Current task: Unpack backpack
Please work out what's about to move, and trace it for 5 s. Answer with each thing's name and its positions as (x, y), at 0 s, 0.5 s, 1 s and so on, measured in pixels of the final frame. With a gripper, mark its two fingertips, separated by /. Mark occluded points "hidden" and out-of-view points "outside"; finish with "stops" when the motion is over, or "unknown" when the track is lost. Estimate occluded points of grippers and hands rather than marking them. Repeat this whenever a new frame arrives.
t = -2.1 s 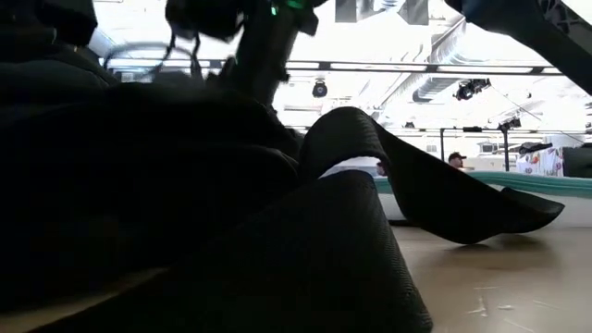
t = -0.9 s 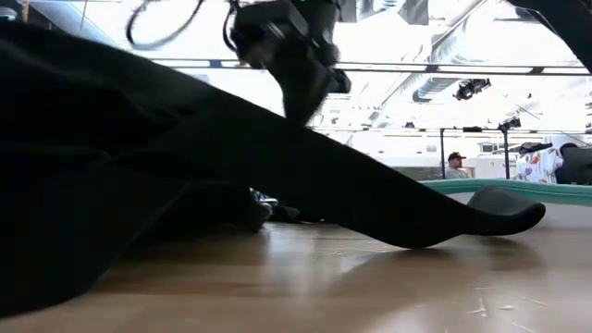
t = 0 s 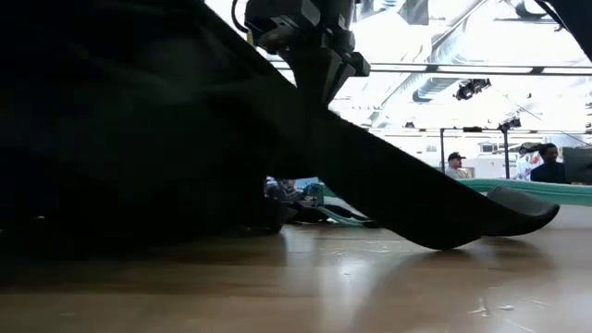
black backpack: (120, 125) (125, 143) (130, 139) (125, 143) (120, 157) (120, 148) (120, 152) (114, 162) (111, 166) stops
robot's left gripper: (3, 49)/(3, 49) outside (126, 95)/(127, 94) (96, 172)/(96, 172) (21, 173)/(21, 173) (75, 108)/(75, 108) (107, 166)/(107, 166) (81, 173)/(81, 173) (107, 123)/(107, 123) (115, 106)/(115, 106) (86, 108)/(86, 108)
robot's right gripper: (311, 125)/(311, 125) (322, 133)/(325, 134) (241, 52)/(261, 72) (205, 144)/(224, 149) (273, 162)/(282, 159) (222, 94)/(230, 103) (189, 155)/(197, 160) (263, 193)/(267, 193) (266, 88)/(272, 98) (431, 75)/(389, 99) (397, 162)/(388, 147)

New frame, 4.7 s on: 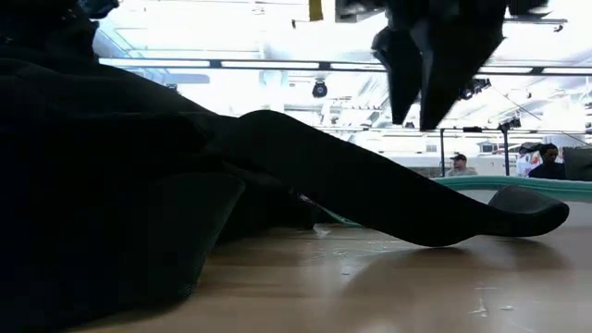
white mesh pouch with green zipper: (476, 201) (476, 201) (476, 201) (476, 201) (476, 201) (476, 201) (477, 202) (481, 209) (476, 186) (472, 164) (427, 125)
robot's left gripper: (106, 104)/(106, 104) (85, 109)/(85, 109) (97, 106)/(97, 106) (104, 116)/(104, 116) (109, 112)/(109, 112) (110, 112)/(110, 112) (111, 110)/(111, 110) (116, 110)/(116, 110) (118, 115)/(118, 115) (125, 109)/(125, 109) (125, 107)/(125, 107)
robot's right gripper: (424, 129)/(399, 124) (385, 174)/(378, 158) (386, 181)/(377, 163) (388, 183)/(381, 167) (354, 172)/(356, 163) (349, 172)/(351, 157) (373, 203)/(373, 185) (408, 227)/(406, 202) (440, 228)/(439, 214) (399, 163)/(399, 163) (368, 86)/(368, 86)

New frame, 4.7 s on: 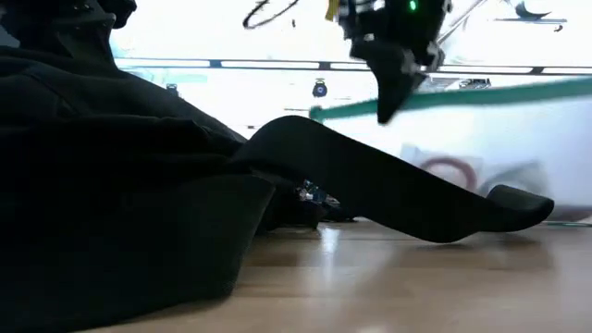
black backpack: (120, 166) (120, 169) (120, 171) (120, 171) (121, 172) (123, 175) (123, 176) (117, 172) (109, 166) (102, 161) (96, 158)
white mesh pouch with green zipper: (470, 154) (398, 105) (327, 56) (244, 20) (191, 32) (141, 56) (134, 69) (165, 89) (157, 88) (140, 82) (130, 79)
robot's left gripper: (126, 109)/(126, 109) (143, 75)/(143, 75) outside outside outside outside outside outside outside (3, 118)/(12, 107) (5, 182)/(9, 181)
robot's right gripper: (383, 123)/(383, 123) (350, 59)/(350, 59) outside outside outside (203, 25)/(203, 25) (184, 3)/(184, 3) (294, 157)/(294, 157) (211, 146)/(211, 146) (212, 135)/(212, 135) (166, 109)/(166, 109)

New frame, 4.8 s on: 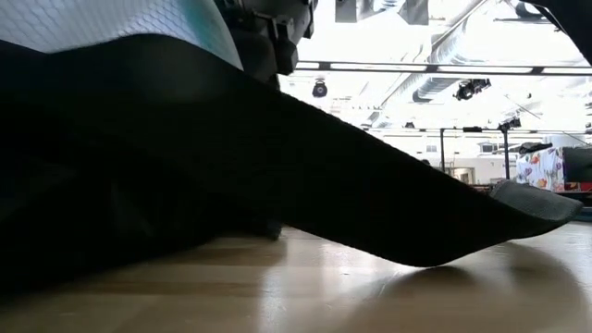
black backpack: (97, 157) (95, 159) (94, 161) (88, 160) (76, 156) (70, 153) (66, 171) (63, 176) (53, 183) (51, 185) (51, 174)
white mesh pouch with green zipper: (130, 79) hidden hidden hidden (156, 111) hidden (51, 116) (40, 108) (41, 132) (34, 135) hidden
robot's left gripper: outside (59, 136)/(59, 136) (134, 18)/(134, 18) outside (137, 3)/(137, 3) outside outside outside outside outside outside
robot's right gripper: (204, 132)/(204, 132) (152, 112)/(152, 112) (150, 143)/(150, 143) (168, 165)/(168, 165) (174, 111)/(188, 124) (221, 105)/(214, 123) (13, 73)/(49, 110) (43, 96)/(70, 131) outside/(34, 24) outside/(9, 60) outside

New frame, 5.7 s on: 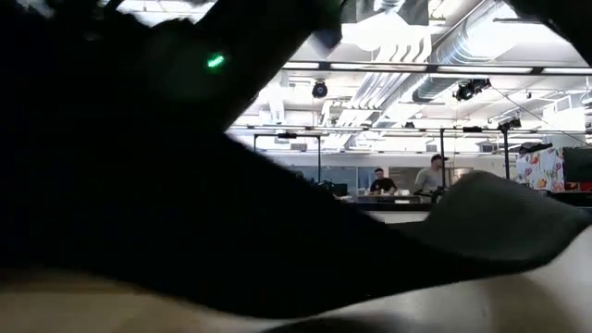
black backpack: (74, 143) (88, 135) (103, 130) (116, 132) (130, 134) (142, 134) (155, 134) (159, 134) (161, 134) stops
robot's left gripper: outside outside outside outside outside (193, 64)/(193, 64) (204, 98)/(204, 98) (150, 202)/(150, 201) (168, 126)/(168, 126) (196, 91)/(196, 91) (182, 88)/(182, 88)
robot's right gripper: (86, 227)/(86, 227) (204, 46)/(204, 46) outside outside (226, 41)/(251, 65) (228, 123)/(254, 127) (280, 111)/(280, 111) (280, 6)/(280, 6) outside (228, 100)/(245, 108) (249, 147)/(250, 147)

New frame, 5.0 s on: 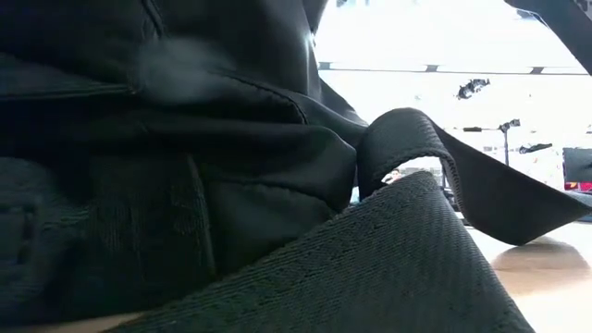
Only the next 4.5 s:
black backpack: (164, 134) (164, 135) (164, 136) (164, 136) (157, 136) (155, 136) (137, 135) (118, 134) (116, 130) (122, 110)
robot's left gripper: (182, 88)/(182, 88) (205, 115)/(205, 115) (206, 178)/(206, 178) (176, 183)/(176, 183) (159, 193)/(159, 193) (154, 227)/(154, 227) (117, 166)/(117, 166) (102, 21)/(102, 21) (36, 178)/(36, 178) (10, 309)/(10, 309)
robot's right gripper: (249, 147)/(250, 147) (254, 51)/(254, 51) (255, 22)/(255, 23) (238, 72)/(260, 86) (254, 116)/(255, 117) (219, 21)/(219, 21) outside outside (189, 81)/(162, 90) outside

